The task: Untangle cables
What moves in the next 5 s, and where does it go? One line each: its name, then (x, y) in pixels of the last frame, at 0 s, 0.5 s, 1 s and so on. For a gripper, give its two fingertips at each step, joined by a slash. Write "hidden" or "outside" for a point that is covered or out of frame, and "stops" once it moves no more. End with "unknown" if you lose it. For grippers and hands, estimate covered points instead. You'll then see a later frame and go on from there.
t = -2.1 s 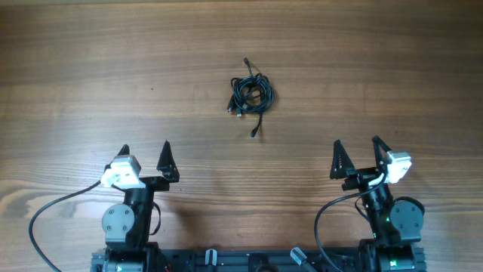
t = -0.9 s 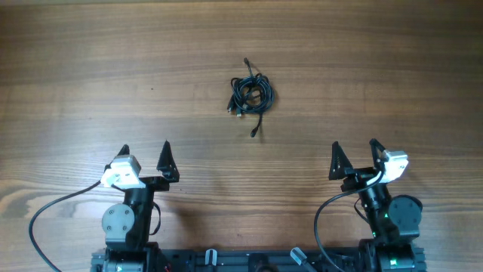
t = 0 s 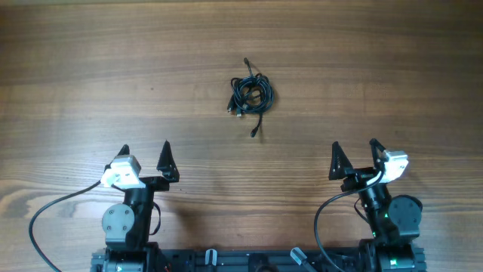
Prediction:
black cable bundle: (251, 95) (251, 95) (251, 95) (251, 95) (251, 95) (251, 95) (252, 95) (255, 94) (257, 95) (255, 107) (260, 107)
robot's left gripper: (128, 145)/(166, 142) (128, 145)/(166, 142) (133, 145)/(170, 143) (142, 134)/(179, 137) (145, 98)/(182, 91) (189, 70)/(216, 66) (242, 89)/(257, 91) (252, 97)/(252, 97) (245, 86)/(246, 86) (248, 93)/(248, 93) (251, 92)/(251, 92)
robot's right gripper: (335, 144)/(370, 140) (335, 144)/(370, 140) (320, 152)/(347, 144) (310, 147)/(337, 135) (322, 113)/(357, 105) (317, 100)/(351, 94) (317, 103)/(351, 98) (316, 105)/(349, 101) (307, 100)/(336, 97) (278, 102)/(302, 96) (277, 102)/(301, 97)

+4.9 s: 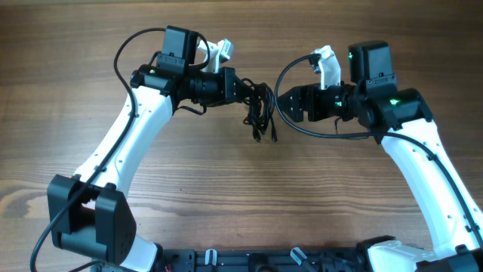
black cable bundle: (260, 107) (259, 108) (258, 109) (255, 112) (252, 112) (251, 108) (252, 104) (253, 99) (256, 99) (260, 100) (282, 101)
robot's left gripper: (251, 92)/(251, 92) (251, 92)/(251, 92) (251, 92)/(251, 92) (252, 92)/(253, 92) (253, 92)/(254, 91) (255, 89)/(256, 88) (262, 87)/(264, 86) (238, 73)/(238, 73) (225, 79)/(225, 79) (231, 75)/(231, 75) (227, 45)/(228, 45)
robot's right gripper: (277, 102)/(301, 97) (276, 102)/(300, 97) (266, 102)/(285, 99) (264, 96)/(275, 95) (265, 97)/(271, 97) (256, 100)/(274, 98) (256, 99)/(266, 98) (261, 96)/(263, 95) (280, 100)/(282, 101) (284, 104)/(287, 104) (291, 98)/(293, 99)

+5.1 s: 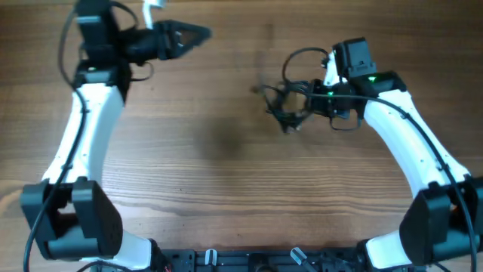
black cable bundle: (287, 101) (303, 107) (320, 112) (290, 135) (278, 131) (278, 131) (279, 131) (282, 132) (284, 130) (275, 119) (277, 110)
robot's left gripper: (210, 34)/(210, 34) (202, 67)/(206, 62) (198, 76)/(205, 72) (189, 77)/(200, 70) (218, 96)/(229, 92) (251, 124)/(268, 122) (255, 123)/(270, 121) (263, 131)/(274, 131) (266, 130)/(274, 130) (262, 125)/(262, 125) (263, 101)/(264, 100)
robot's right gripper: (306, 104)/(309, 105) (311, 107)/(313, 108) (335, 105)/(338, 105) (280, 126)/(302, 120) (298, 88)/(330, 92) (302, 85)/(334, 90) (301, 86)/(333, 91) (301, 86)/(333, 91) (301, 86)/(333, 90) (299, 88)/(329, 90) (282, 90)/(304, 88)

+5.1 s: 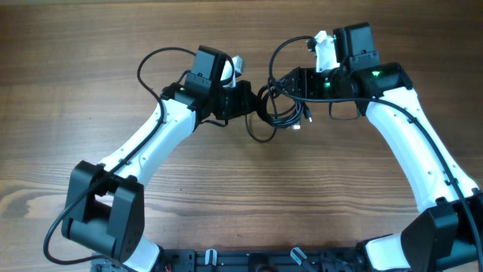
black cable bundle: (278, 109) (276, 109) (275, 106) (276, 103) (272, 98) (266, 93) (273, 100) (277, 112) (279, 128) (293, 131) (293, 131)
robot's left gripper: (261, 103)/(261, 103) (257, 104)/(257, 104) (259, 100)/(259, 100) (260, 97)/(260, 97) (247, 106)/(247, 106) (238, 100)/(238, 100) (235, 99)/(235, 99) (247, 109)/(247, 109) (235, 116)/(251, 113) (255, 119)/(271, 119) (269, 134)/(284, 137)
robot's right gripper: (287, 86)/(310, 85) (275, 90)/(289, 87) (263, 103)/(272, 101) (267, 100)/(270, 99) (271, 78)/(271, 78) (310, 52)/(310, 52) (343, 38)/(343, 38) (314, 91)/(314, 91) (321, 101)/(322, 101) (326, 100)/(362, 108) (310, 90)/(340, 99)

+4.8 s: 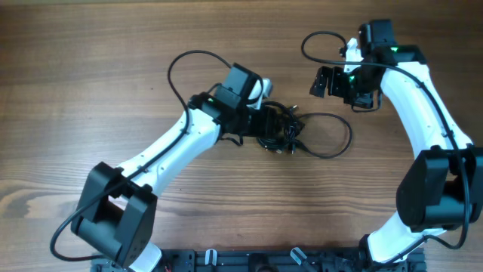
black cable bundle: (293, 131) (293, 131) (293, 131) (293, 128) (285, 125) (276, 113) (268, 100) (251, 116) (250, 138) stops
robot's left gripper: (265, 127)/(281, 128) (267, 138)/(280, 144) (271, 133)/(283, 147) (270, 138)/(279, 151) (273, 143)/(274, 144) (282, 134)/(283, 134) (261, 113)/(261, 113) (254, 126)/(255, 126) (243, 131)/(273, 139) (201, 107)/(231, 100) (175, 124)/(201, 105)
robot's right gripper: (311, 91)/(343, 100) (309, 90)/(340, 98) (309, 89)/(340, 97) (309, 89)/(340, 97) (309, 88)/(339, 96) (301, 87)/(328, 95) (295, 87)/(319, 92) (293, 85)/(315, 89) (293, 83)/(314, 89) (267, 101)/(291, 103) (232, 126)/(254, 124)

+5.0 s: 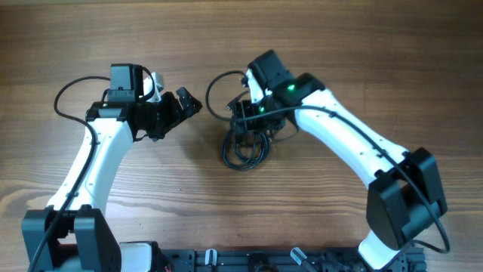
black cable bundle: (250, 138) (250, 138) (247, 140) (251, 109) (249, 109) (245, 116) (243, 113) (254, 98) (260, 110) (257, 108) (250, 110)
robot's left gripper: (175, 124)/(201, 105) (175, 123)/(201, 105) (175, 123)/(201, 105) (196, 118)/(218, 109) (223, 106)/(237, 114) (229, 111)/(230, 111) (227, 109)/(227, 109) (225, 107)/(226, 107) (226, 110)/(227, 110) (225, 110)/(225, 110) (222, 111)/(222, 111)
robot's right gripper: (232, 126)/(254, 124) (229, 130)/(243, 130) (229, 137)/(230, 137) (250, 94)/(251, 94) (241, 106)/(242, 106) (249, 111)/(250, 111) (241, 107)/(242, 107) (293, 67)/(293, 67) (342, 102)/(343, 103) (350, 96)/(377, 112) (335, 77)/(367, 93)

